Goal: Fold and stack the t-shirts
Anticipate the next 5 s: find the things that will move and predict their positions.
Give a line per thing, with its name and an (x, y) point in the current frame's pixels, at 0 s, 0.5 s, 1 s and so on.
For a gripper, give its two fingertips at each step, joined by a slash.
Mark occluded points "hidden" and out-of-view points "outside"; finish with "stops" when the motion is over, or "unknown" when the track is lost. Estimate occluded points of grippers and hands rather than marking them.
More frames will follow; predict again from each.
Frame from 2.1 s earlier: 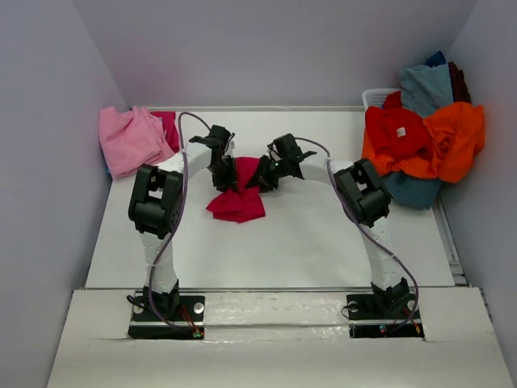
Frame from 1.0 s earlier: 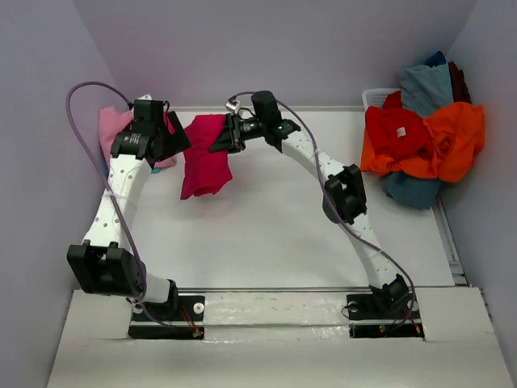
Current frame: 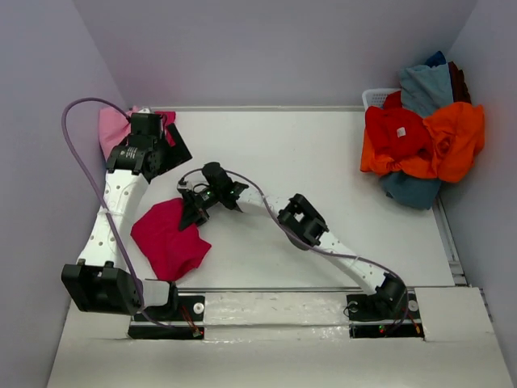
crimson folded t-shirt: (170, 238) (184, 205) stops
left gripper: (154, 143)/(172, 124) (158, 158)/(180, 137) (163, 166)/(187, 149) (164, 165)/(190, 146) (164, 172)/(191, 154) (165, 186)/(194, 162) (171, 186)/(202, 162) (178, 189)/(208, 164) (186, 195)/(211, 172) (194, 196)/(207, 185) (196, 192)/(201, 189)
right gripper: (179, 228)/(182, 230) (194, 197)/(197, 200) (197, 185)/(209, 197) (199, 187)/(213, 194) (225, 167)/(246, 172) (248, 168)/(271, 173) (256, 168)/(280, 173) stops

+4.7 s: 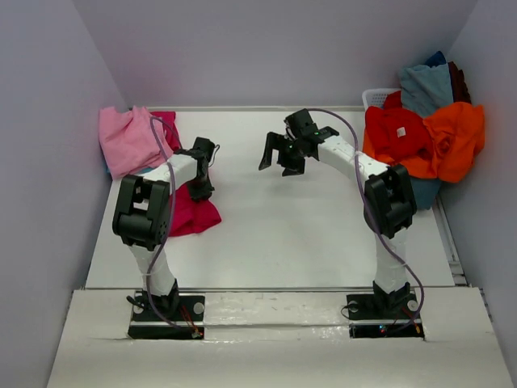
crimson folded t-shirt: (185, 204) (184, 200) (184, 190) (179, 177) (169, 162) (157, 144) (144, 130) (132, 129) stops
left gripper: (198, 196)/(204, 192) (194, 190)/(200, 186) (188, 179)/(193, 175) (176, 168)/(180, 163) (164, 151)/(168, 147) (151, 129)/(155, 125) (138, 114)/(142, 109) (130, 111)/(134, 107) (130, 115)/(137, 109) (121, 119)/(143, 97) (125, 100)/(147, 80)
right gripper: (259, 170)/(283, 175) (259, 169)/(283, 175) (260, 169)/(283, 175) (262, 171)/(286, 176) (266, 175)/(290, 179) (271, 183)/(296, 186) (275, 185)/(302, 187) (276, 183)/(303, 185) (277, 185)/(305, 188) (277, 185)/(305, 187) (281, 177)/(308, 179)

